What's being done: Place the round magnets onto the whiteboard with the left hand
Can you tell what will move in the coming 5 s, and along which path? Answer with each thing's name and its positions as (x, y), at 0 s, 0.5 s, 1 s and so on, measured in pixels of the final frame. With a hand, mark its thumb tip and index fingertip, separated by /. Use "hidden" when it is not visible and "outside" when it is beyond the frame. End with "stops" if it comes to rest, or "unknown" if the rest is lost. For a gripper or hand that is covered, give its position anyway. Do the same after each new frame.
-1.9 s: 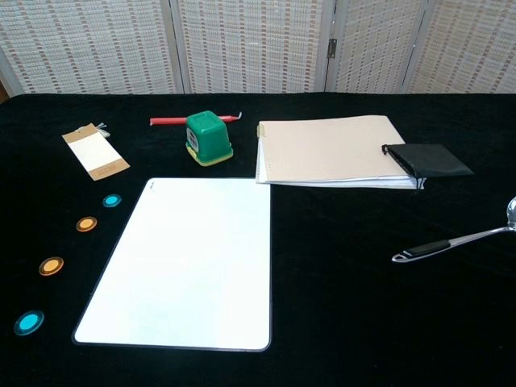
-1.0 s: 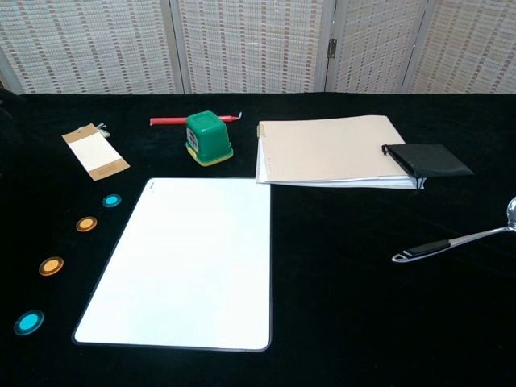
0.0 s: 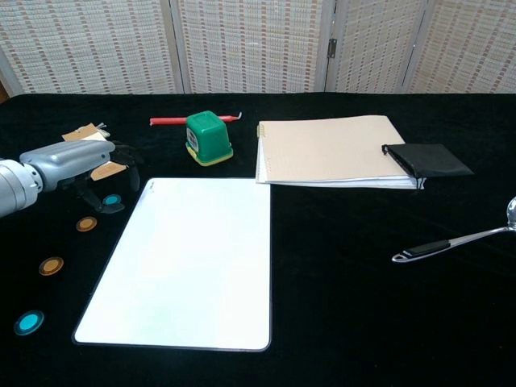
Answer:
blue round magnet: (112, 201) (112, 201) (112, 201) (112, 199) (138, 199) (170, 212) (177, 215) stops
left robot hand: (122, 206)/(135, 189) (110, 206)/(123, 191) (110, 209)/(120, 194) (108, 206)/(119, 194) (134, 208)/(147, 193) (158, 211)/(183, 179) (120, 215)/(141, 192) (54, 266)/(82, 237) (14, 320)/(48, 287) (12, 337)/(46, 304) (16, 338)/(46, 308)

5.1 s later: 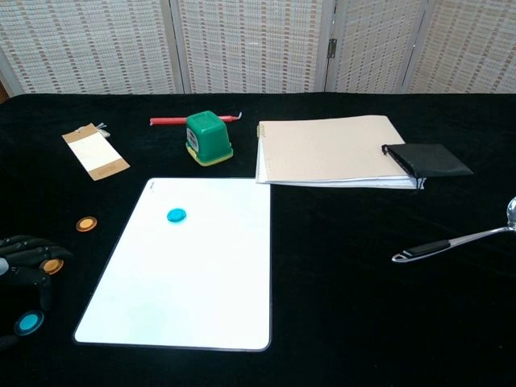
blue round magnet: (29, 322) (27, 321) (61, 271) (130, 210) (148, 202) (149, 211) stops
orange round magnet: (86, 224) (86, 224) (86, 224) (86, 224) (86, 224) (86, 224) (86, 224) (86, 224) (86, 224) (85, 225) (101, 221)
left robot hand: (16, 339)/(46, 309) (16, 335)/(42, 308) (52, 284)/(74, 259) (125, 221)/(139, 202) (142, 212)/(155, 195) (142, 218)/(159, 199) (125, 221)/(145, 199) (80, 228)/(98, 207) (83, 235)/(99, 215) (82, 235)/(93, 217) (97, 231)/(110, 213)

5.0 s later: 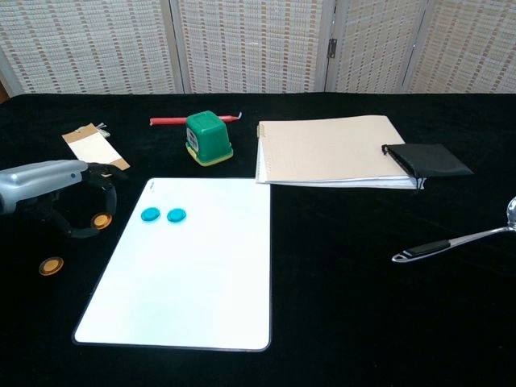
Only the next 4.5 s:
orange round magnet: (101, 221) (128, 236) (134, 244) stops
orange round magnet: (51, 266) (51, 266) (51, 266) (51, 266) (51, 266) (51, 266) (51, 267) (93, 236) (160, 233) (162, 243)
left robot hand: (97, 231)/(110, 213) (123, 248)/(139, 230) (126, 250)/(148, 227) (85, 248)/(111, 219) (41, 273)/(66, 247) (44, 279)/(66, 255) (48, 279)/(64, 260) (90, 249)/(107, 231) (158, 245)/(173, 230) (160, 254)/(175, 239)

